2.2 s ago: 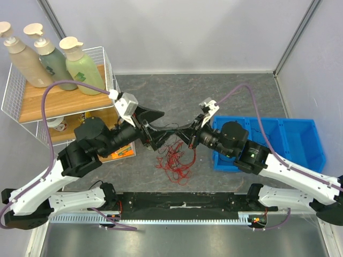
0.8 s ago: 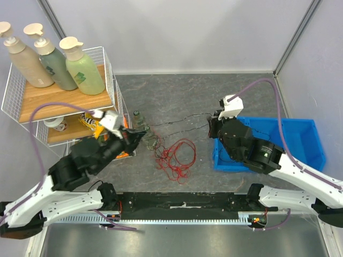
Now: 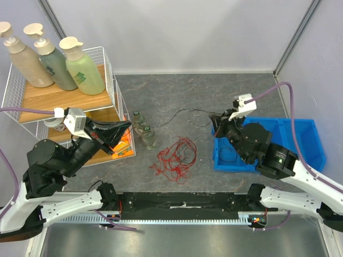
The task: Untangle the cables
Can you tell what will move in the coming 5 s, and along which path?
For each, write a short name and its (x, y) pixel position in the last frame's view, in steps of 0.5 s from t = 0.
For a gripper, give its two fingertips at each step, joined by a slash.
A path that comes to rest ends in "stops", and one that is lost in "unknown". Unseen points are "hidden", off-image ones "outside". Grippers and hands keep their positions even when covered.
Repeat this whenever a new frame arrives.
thin black cable: (181, 117) (202, 125) (237, 126) (260, 128) (265, 132) (261, 142) stops
thin black cable: (184, 153) (184, 153) (184, 153) (184, 153) (184, 153) (184, 153) (184, 153) (184, 153) (185, 151) (184, 147) (175, 137)
thin red wire: (181, 147) (181, 147) (181, 147) (181, 147) (181, 147) (181, 147) (181, 147) (181, 147) (183, 148) (184, 149) (174, 151)
robot's left gripper: (132, 121)/(132, 121) (194, 129)/(194, 129) (247, 132)/(247, 132) (255, 137)/(261, 141) (228, 133)/(236, 141) (196, 132)/(202, 146) (177, 140)/(187, 150) (177, 151)/(185, 156) (180, 136)/(188, 140) (181, 131)/(181, 131) (173, 125)/(173, 125)
robot's right gripper: (209, 113)/(209, 113) (211, 130)/(211, 130) (262, 135)/(262, 135) (268, 138)/(268, 138) (282, 135)/(282, 135) (277, 136)/(277, 136) (261, 135)/(277, 145) (227, 124)/(242, 125) (208, 135)/(221, 131) (205, 137)/(217, 133) (177, 145)/(186, 138)

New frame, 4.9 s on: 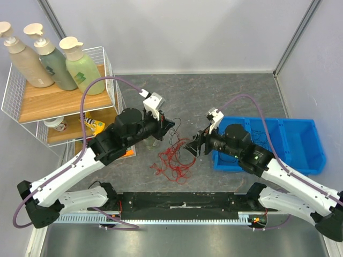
thin black cable: (175, 137) (174, 138) (169, 130) (165, 130) (167, 129) (170, 129) (166, 127) (155, 120) (145, 103) (147, 104) (119, 87)
thin red wire: (175, 151) (173, 153) (173, 144) (171, 150) (172, 150) (173, 150) (174, 155) (172, 154) (177, 146) (173, 141) (169, 125)
robot's left gripper: (174, 123)/(174, 123) (174, 129)/(174, 129) (162, 104)/(162, 104) (162, 108)/(162, 108) (162, 108)/(162, 108) (166, 110)/(166, 110) (156, 99)/(156, 99) (130, 89)/(130, 89) (121, 71)/(121, 71) (121, 68)/(121, 68) (105, 57)/(105, 57)
robot's right gripper: (183, 145)/(192, 138) (167, 140)/(176, 135) (181, 156)/(193, 151) (173, 134)/(187, 123) (166, 125)/(178, 117) (162, 120)/(174, 112) (173, 148)/(185, 142) (175, 151)/(188, 144) (182, 142)/(197, 138) (176, 140)/(192, 133) (184, 147)/(186, 146)

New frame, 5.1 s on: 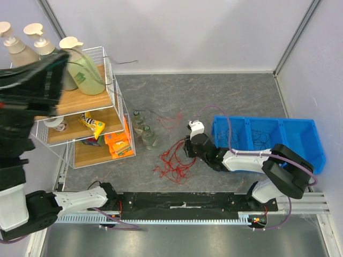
thin black cable: (111, 81) (127, 90) (146, 101) (165, 104) (176, 102) (194, 133) (194, 128) (196, 126) (192, 122) stops
thin red wire: (169, 120) (148, 145) (149, 152) (153, 149) (168, 155) (187, 158) (186, 151) (191, 153) (182, 148) (183, 142) (179, 143)
robot's left gripper: (70, 49)/(70, 49) (84, 43)/(84, 43) (132, 51)/(132, 51) (154, 59)/(154, 59) (173, 60)/(174, 61) (157, 108)/(170, 116) (164, 146)/(173, 156) (166, 144)/(175, 152) (172, 149)/(180, 156) (185, 151)/(190, 155) (194, 146)/(196, 147)
robot's right gripper: (184, 147)/(189, 145) (178, 144)/(191, 138) (163, 138)/(172, 124) (160, 129)/(166, 117) (172, 135)/(172, 135) (178, 120)/(178, 120) (181, 115)/(181, 115) (177, 109)/(177, 109) (178, 104)/(178, 104) (179, 98)/(179, 98) (180, 97)/(180, 97)

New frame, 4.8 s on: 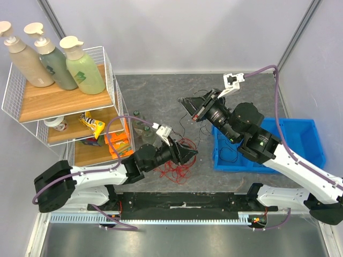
thin black cable: (193, 120) (191, 120) (199, 96) (241, 84) (265, 115) (263, 144) (263, 141) (262, 139) (261, 141) (260, 141) (260, 144)
thin red wire: (181, 142) (175, 146) (168, 147) (163, 150) (163, 151) (163, 148) (163, 146) stops
robot's left gripper: (191, 147)/(197, 150) (184, 150)/(184, 150) (166, 162)/(166, 162) (163, 166)/(163, 166) (169, 162)/(169, 162) (174, 154)/(174, 154) stops
robot's right gripper: (179, 97)/(179, 97) (186, 89)/(186, 89) (192, 54)/(192, 54) (237, 16)/(237, 16) (264, 77)/(264, 77) (293, 105)/(293, 105) (255, 125)/(255, 125) (267, 82)/(267, 82) (277, 115)/(277, 115) (243, 103)/(243, 103) (263, 125)/(263, 125)

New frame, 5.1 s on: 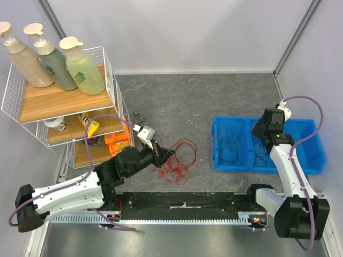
robot's right gripper: (254, 129)/(259, 132) (253, 114)/(271, 123) (268, 111)/(285, 122) (270, 116)/(286, 127) (251, 118)/(261, 124) (250, 122)/(252, 123) (250, 123)/(250, 123) (247, 135)/(247, 135) (260, 137)/(260, 137) (256, 141)/(257, 142) (243, 115)/(258, 120)

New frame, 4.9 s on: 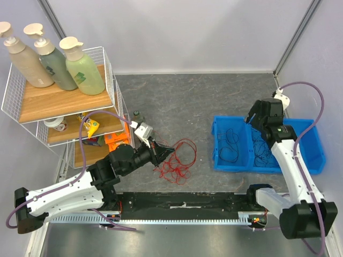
thin red wire: (160, 140) (159, 137) (160, 137) (174, 132) (214, 114) (263, 110) (292, 133) hidden (297, 145) stops
robot's left gripper: (174, 148)/(174, 148) (173, 144)/(173, 144) (171, 141)/(171, 141) (162, 140)/(174, 142) (151, 136)/(162, 137) (155, 139)/(167, 140) (158, 141)/(169, 143) (159, 142)/(171, 144) (163, 146)/(176, 149) (160, 154)/(171, 156) (161, 162)/(166, 163)
robot's right gripper: (249, 117)/(262, 125) (179, 147)/(187, 136) (162, 155)/(167, 148) (179, 141)/(179, 141) (225, 115)/(225, 115) (284, 117)/(284, 117) (305, 145)/(305, 145) (297, 123)/(306, 141) (216, 117)/(233, 118) (173, 161)/(184, 154) (180, 160)/(190, 155)

